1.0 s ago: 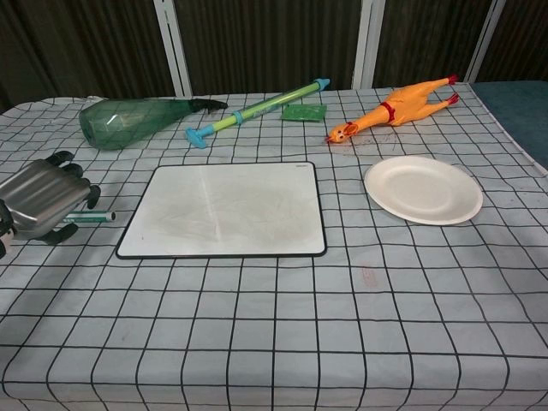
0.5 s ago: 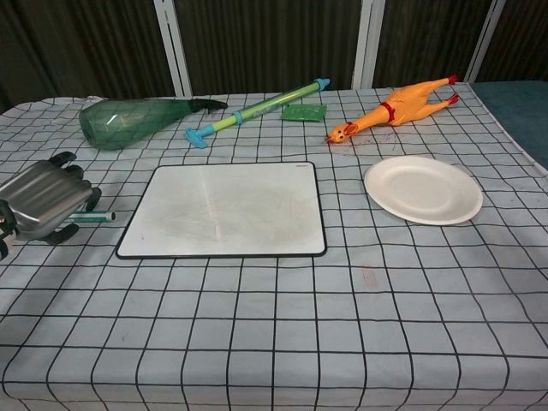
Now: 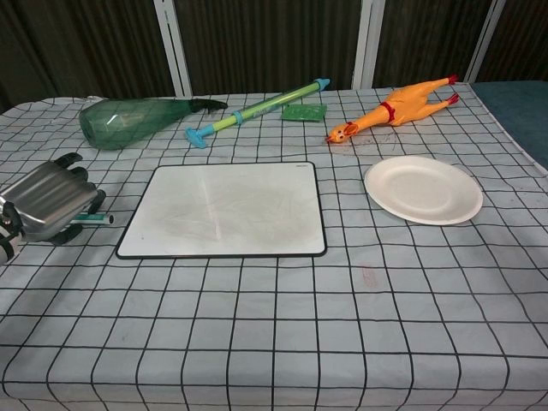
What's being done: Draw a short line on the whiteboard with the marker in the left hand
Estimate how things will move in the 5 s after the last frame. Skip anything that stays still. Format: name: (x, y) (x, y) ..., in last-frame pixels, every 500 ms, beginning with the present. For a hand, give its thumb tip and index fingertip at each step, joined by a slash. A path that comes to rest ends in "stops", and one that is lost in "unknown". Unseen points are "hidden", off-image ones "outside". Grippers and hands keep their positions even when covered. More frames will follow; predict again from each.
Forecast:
green and white marker: (77, 218) (85, 212) (139, 208) (221, 207) (241, 208) (232, 210) (220, 215) (218, 222) (195, 222) (188, 208) (89, 191)
left robot hand: (81, 226)/(90, 213) (89, 219)/(93, 205) (143, 217)/(145, 200) (224, 217)/(227, 198) (245, 218)/(247, 199) (235, 219)/(237, 201) (223, 223)/(225, 206) (221, 230)/(223, 213) (200, 229)/(201, 213) (193, 218)/(193, 200) (95, 199)/(97, 182)

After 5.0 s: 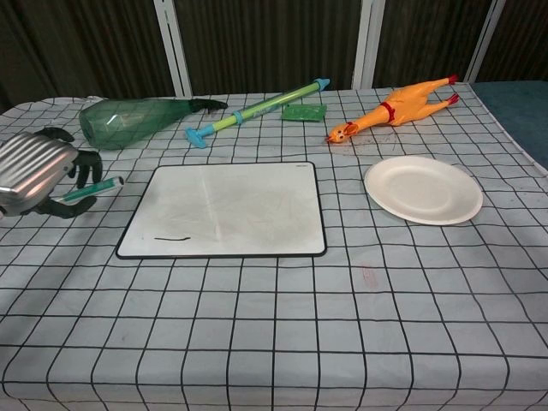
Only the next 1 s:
green and white marker: (89, 191) (62, 205) (59, 204)
left robot hand: (95, 199)/(97, 182) (62, 211)/(75, 188) (27, 226)/(44, 168)

